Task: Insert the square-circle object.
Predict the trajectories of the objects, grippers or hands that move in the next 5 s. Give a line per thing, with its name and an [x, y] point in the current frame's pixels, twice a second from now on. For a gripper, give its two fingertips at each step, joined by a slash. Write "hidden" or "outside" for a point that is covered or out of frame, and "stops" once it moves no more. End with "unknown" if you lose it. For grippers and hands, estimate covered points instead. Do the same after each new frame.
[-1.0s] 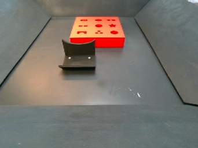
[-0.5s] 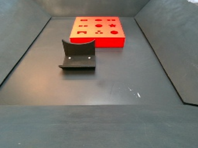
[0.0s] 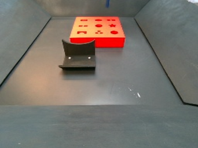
blue two-pronged square-circle peg: [108, 2] [110, 5] [110, 7] [111, 8] [111, 8] [112, 7] [112, 7] [111, 7] [111, 7] [112, 9] [113, 10]
robot gripper: outside outside [113, 3]/[109, 2] [113, 4]/[110, 2] [112, 4]/[111, 2] [113, 4]/[112, 2] [113, 3]/[112, 2] [112, 3]/[111, 2] [112, 3]/[111, 1] [113, 6]/[112, 4] [113, 6]/[113, 5]

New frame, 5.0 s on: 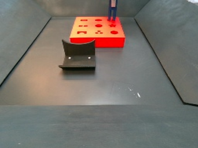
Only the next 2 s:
blue two-pronged square-circle peg: [113, 10] [113, 10] [114, 13] [114, 17] [114, 19]
robot gripper: [113, 6]/[113, 5] [113, 7]/[112, 6] [114, 11]/[113, 9] [114, 15]/[114, 13] [114, 17]/[114, 15]

